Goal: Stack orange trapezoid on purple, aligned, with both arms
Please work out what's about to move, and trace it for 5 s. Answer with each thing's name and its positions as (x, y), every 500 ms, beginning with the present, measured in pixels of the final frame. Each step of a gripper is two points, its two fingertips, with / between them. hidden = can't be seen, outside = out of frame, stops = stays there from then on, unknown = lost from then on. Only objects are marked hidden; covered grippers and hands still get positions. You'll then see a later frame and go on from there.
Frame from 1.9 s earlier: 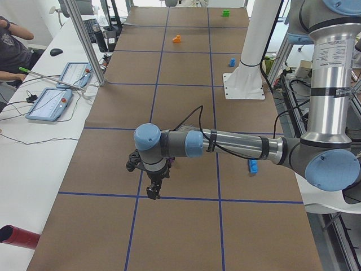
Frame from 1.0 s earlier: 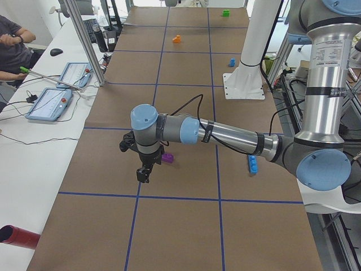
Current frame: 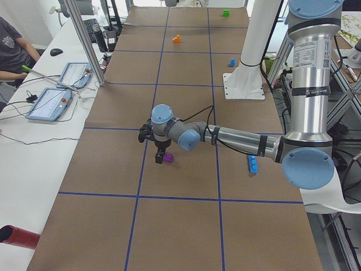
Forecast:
purple trapezoid block: (165, 157) (165, 157) (165, 157) (164, 150) (162, 125) (162, 108) (163, 96) (165, 83) (167, 82) stops
robot's left gripper: (160, 162)/(166, 147) (165, 164)/(170, 150) (167, 165)/(171, 153) (168, 158)/(170, 153) (166, 134)/(168, 130) (166, 101)/(169, 97) (167, 85)/(170, 82) (166, 84)/(169, 82) (169, 86)/(172, 84) (169, 85)/(172, 82) (160, 81)/(168, 75)

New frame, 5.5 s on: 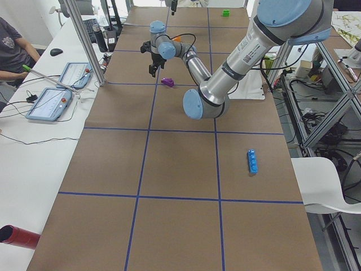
orange trapezoid block: (177, 39) (177, 39) (177, 39) (177, 39) (177, 39) (176, 39) (174, 41) (170, 46) (167, 52) (167, 60) (168, 69)
robot's left gripper: (154, 77)/(162, 70) (154, 85)/(163, 77) (155, 89)/(164, 81) (155, 89)/(164, 81) (155, 89)/(164, 81) (155, 89)/(164, 81) (153, 94)/(162, 85) (143, 113)/(153, 103) (134, 140)/(145, 128) (130, 159)/(142, 146) (129, 160)/(142, 147)
robot's right gripper: (173, 17)/(174, 13) (176, 33)/(178, 29) (177, 39)/(178, 34) (175, 42)/(177, 37) (176, 44)/(177, 39) (177, 43)/(178, 41) (175, 37)/(175, 36) (168, 40)/(169, 39) (167, 56)/(169, 54) (167, 71)/(170, 69) (167, 75)/(170, 73)

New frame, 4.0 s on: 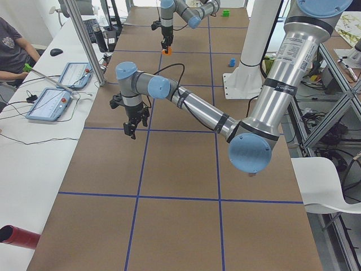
orange trapezoid block: (167, 51) (167, 60) (168, 68) (168, 73) (168, 73) (168, 75) (169, 77) stops
robot's left gripper: (134, 139)/(145, 127) (130, 158)/(142, 145) (129, 160)/(142, 147) (129, 160)/(141, 147) (129, 160)/(141, 147) (129, 159)/(141, 146) (129, 159)/(141, 146) (129, 159)/(141, 146) (128, 159)/(141, 146) (128, 158)/(140, 145) (124, 160)/(137, 146)
robot's right gripper: (167, 55)/(169, 53) (167, 71)/(170, 68) (167, 75)/(170, 73) (167, 77)/(170, 75) (167, 78)/(170, 76) (167, 78)/(171, 76) (168, 80)/(171, 78) (168, 81)/(171, 79) (167, 81)/(170, 79) (160, 74)/(169, 69) (157, 49)/(166, 43)

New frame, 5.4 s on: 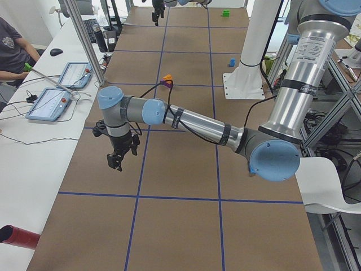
robot's left gripper: (121, 169)/(135, 155) (129, 193)/(143, 176) (134, 200)/(146, 182) (143, 207)/(154, 188) (153, 202)/(160, 182) stops
robot's right gripper: (157, 28)/(162, 21) (167, 9)/(168, 3) (178, 11)/(178, 6) (180, 11)/(180, 7) (179, 11)/(179, 7) (179, 11)/(179, 7) (179, 8)/(179, 4) stops

